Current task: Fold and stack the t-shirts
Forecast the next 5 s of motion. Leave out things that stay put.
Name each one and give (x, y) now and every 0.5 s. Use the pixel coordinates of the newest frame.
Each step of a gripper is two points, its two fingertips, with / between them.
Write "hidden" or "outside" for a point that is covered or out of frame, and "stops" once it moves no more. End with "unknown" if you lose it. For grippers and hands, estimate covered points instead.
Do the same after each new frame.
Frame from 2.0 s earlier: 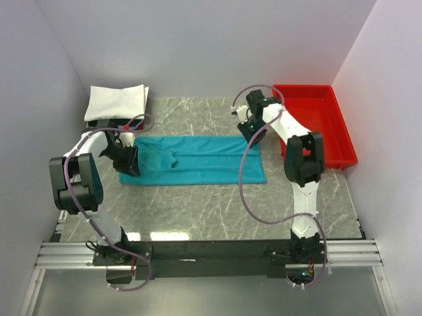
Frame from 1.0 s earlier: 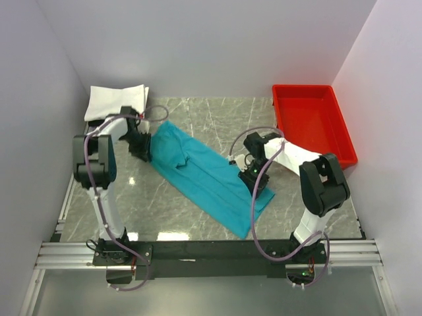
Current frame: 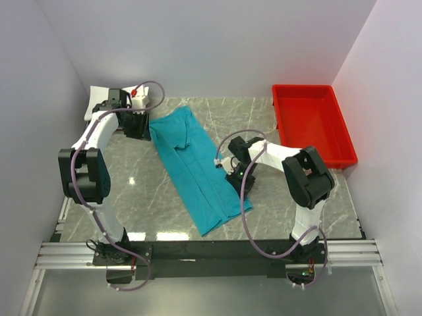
teal t-shirt: (198, 169) (195, 177) (196, 168) (195, 158) stops
robot's left gripper: (144, 139)/(151, 139) (167, 149)/(173, 149) (179, 131)/(185, 132) (169, 100)/(186, 107) (157, 128)/(168, 145) (153, 160)/(165, 172) (150, 157)/(165, 166) stops
robot's right gripper: (241, 200)/(242, 200) (228, 221)/(228, 220) (236, 179)/(237, 178) (226, 135)/(235, 124) (215, 161)/(219, 144) (206, 114)/(212, 110) (207, 116)/(212, 116) (205, 117)/(210, 118) (205, 124)/(209, 125) (205, 123)/(206, 124) (205, 120)/(205, 120)

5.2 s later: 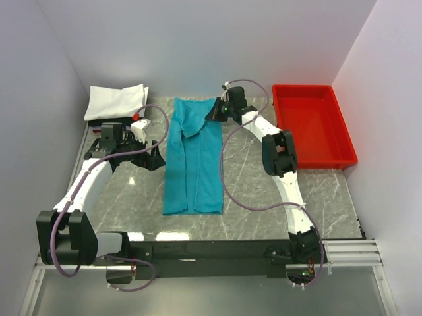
teal t-shirt: (195, 158) (195, 158) (195, 158) (195, 158) (195, 158) (195, 158) (195, 159) (195, 160) (194, 159) (193, 153) (193, 148)
robot's left gripper: (149, 155)/(165, 163) (150, 156)/(165, 163) (150, 158)/(165, 165) (150, 163)/(161, 179) (159, 201)/(157, 218) (167, 208)/(162, 221) (169, 208)/(164, 218) (171, 208)/(171, 208) (170, 214)/(170, 214) (168, 182)/(168, 182) (171, 154)/(171, 154)
robot's right gripper: (206, 118)/(206, 118) (212, 115)/(212, 115) (216, 119)/(216, 119) (214, 118)/(224, 118) (227, 187)/(230, 175) (224, 217)/(220, 205) (219, 218)/(215, 208) (213, 207)/(213, 207) (212, 212)/(212, 212) (213, 177)/(213, 177) (211, 153)/(211, 153)

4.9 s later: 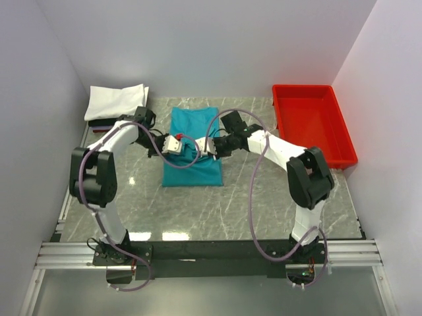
teal t-shirt: (193, 148) (193, 144) (193, 144) (193, 144) (193, 144) (193, 141) (192, 138) (194, 166) (196, 185) (197, 191) (198, 184)
robot's left gripper: (170, 157)/(170, 157) (174, 146)/(173, 147) (155, 137)/(157, 154) (167, 164)/(167, 179) (169, 172)/(167, 185) (168, 176)/(168, 177) (164, 158)/(164, 158) (164, 189)/(164, 189) (166, 186)/(166, 186) (171, 172)/(171, 172) (174, 161)/(174, 161)
robot's right gripper: (211, 155)/(211, 155) (212, 147)/(212, 146) (218, 147)/(217, 138) (215, 176)/(213, 168) (218, 180)/(215, 174) (216, 177)/(216, 177) (216, 152)/(216, 152) (223, 188)/(223, 188) (227, 185)/(227, 185) (228, 174)/(228, 174) (226, 164)/(226, 164)

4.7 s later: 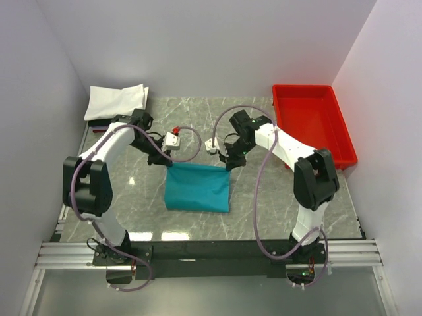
teal t-shirt: (197, 188) (199, 180) (197, 175) (196, 172) stops
robot's left gripper: (172, 165)/(172, 165) (175, 160)/(175, 160) (174, 155)/(174, 156) (160, 132)/(168, 137) (182, 188)/(187, 183) (177, 189)/(180, 181) (171, 154)/(175, 151) (182, 152)/(185, 147) (162, 143)/(166, 136) (127, 161)/(134, 150) (125, 173)/(133, 160)
robot's right gripper: (227, 170)/(227, 170) (225, 160)/(225, 160) (221, 156)/(221, 155) (221, 136)/(228, 131) (200, 189)/(206, 190) (206, 186)/(211, 189) (211, 154)/(215, 155) (207, 154)/(209, 155) (219, 140)/(223, 141) (170, 168)/(174, 159) (170, 199)/(173, 189)

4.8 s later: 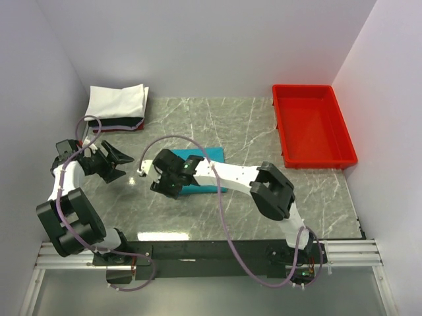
teal t-shirt: (195, 171) (195, 171) (196, 169) (197, 167) (195, 167) (192, 165) (183, 143) (166, 118) (154, 99) (149, 82) (139, 86)
robot's left gripper: (125, 172)/(133, 159) (125, 174)/(133, 161) (133, 178)/(140, 165) (153, 178)/(161, 163) (169, 174)/(175, 160) (181, 167)/(182, 164) (176, 128)/(176, 128) (159, 106)/(159, 106) (152, 94)/(152, 94) (148, 78)/(148, 78) (136, 78)/(137, 78)
robot's right gripper: (168, 196)/(171, 186) (167, 200)/(170, 191) (171, 193)/(171, 193) (170, 178)/(170, 178) (168, 179)/(168, 179) (167, 174)/(167, 174) (181, 166)/(189, 153) (202, 163)/(211, 150) (205, 166)/(214, 152) (209, 168)/(217, 154) (210, 167)/(218, 153)

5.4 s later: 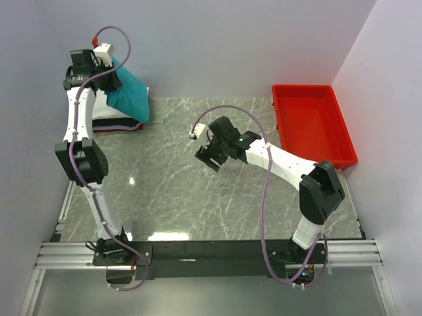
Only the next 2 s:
teal t-shirt: (127, 93) (122, 98) (117, 100) stops
robot's left gripper: (121, 84)/(121, 84) (107, 89)/(107, 89) (98, 91)/(106, 92) (73, 88)/(93, 89) (89, 73)/(112, 75)
robot's right gripper: (208, 165)/(216, 151) (208, 166)/(216, 152) (208, 164)/(216, 150) (212, 162)/(220, 148) (230, 142)/(243, 132)

